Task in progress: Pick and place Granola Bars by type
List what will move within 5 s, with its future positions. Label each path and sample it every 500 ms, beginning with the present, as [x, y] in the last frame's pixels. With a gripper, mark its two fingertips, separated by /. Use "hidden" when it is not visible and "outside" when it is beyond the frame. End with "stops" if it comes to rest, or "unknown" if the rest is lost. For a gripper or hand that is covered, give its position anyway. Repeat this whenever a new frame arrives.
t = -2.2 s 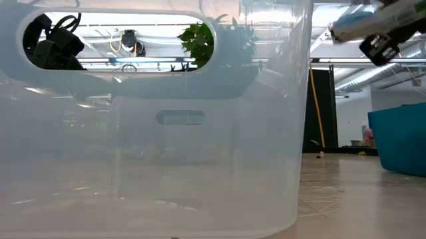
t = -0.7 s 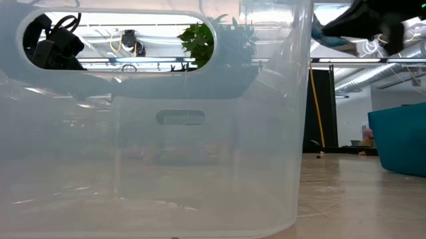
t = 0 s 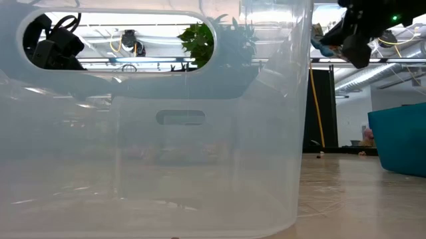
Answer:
blue and white granola bar: [328, 45] [328, 3] hidden [411, 56] hidden hidden hidden hidden hidden hidden hidden
right gripper: [322, 44]/[319, 40] [336, 5]/[333, 1] outside outside outside [343, 30]/[350, 26] [313, 51]/[319, 48] [269, 85]/[274, 83] [247, 117]/[255, 115] [238, 139]/[254, 137] [237, 148]/[254, 146]

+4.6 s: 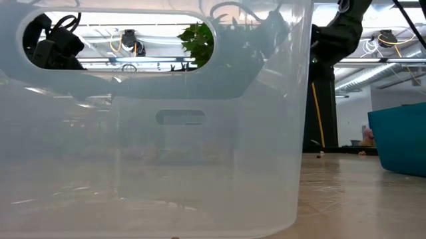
right gripper: [237, 143]/[254, 141] [237, 149]/[254, 147] [240, 150]/[252, 148] [243, 150]/[249, 149] [250, 130]/[254, 128] [260, 95]/[264, 94] [296, 46]/[296, 43] [318, 17]/[315, 12] outside outside outside

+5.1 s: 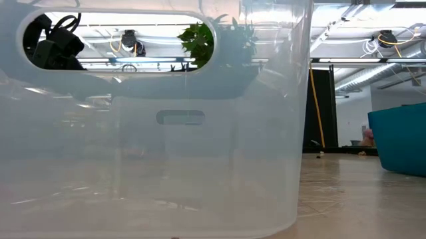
blue and orange granola bar: hidden hidden hidden hidden hidden hidden [394, 11] [397, 56] hidden hidden hidden
right gripper: outside outside outside outside outside outside [407, 8]/[401, 3] [416, 32]/[407, 28] outside outside outside

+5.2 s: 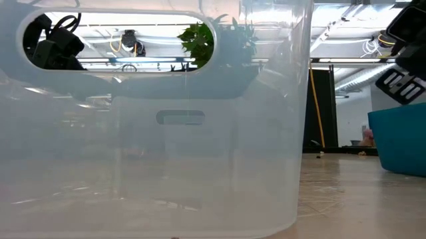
left gripper: [100, 81]/[104, 80] [100, 81]/[104, 80] [100, 81]/[104, 80] [100, 81]/[104, 80] [100, 81]/[104, 80] [100, 81]/[104, 80] [100, 81]/[104, 80] [100, 81]/[104, 80] [103, 77]/[107, 76] [104, 89]/[111, 88] [101, 116]/[115, 114]
right gripper: outside outside [378, 9]/[354, 14] [357, 27]/[345, 28] [336, 45]/[336, 42] [328, 53]/[332, 47] stops

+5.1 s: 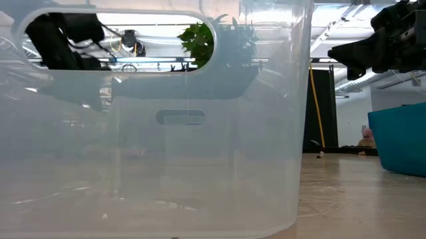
red and white granola bar: hidden hidden hidden hidden hidden hidden [164, 61] [180, 65] hidden hidden hidden
left gripper: [100, 121]/[116, 119] [102, 142]/[124, 139] [106, 151]/[126, 149] [112, 153]/[121, 151] [121, 137]/[125, 135] [139, 96]/[142, 94] [166, 61]/[166, 57] [184, 66]/[185, 64] [186, 76]/[187, 74] [188, 87]/[190, 85] [185, 86]/[193, 84]

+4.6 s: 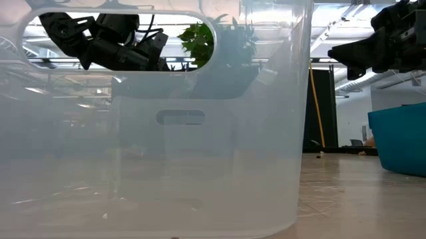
left gripper: [188, 89]/[190, 87] [185, 86]/[193, 83] [169, 81]/[177, 79] [144, 94]/[156, 93] [125, 122]/[142, 120] [121, 137]/[140, 135] [124, 143]/[143, 141] [127, 148]/[145, 146] [130, 152]/[144, 150] [134, 153]/[141, 152] [135, 139]/[139, 138]

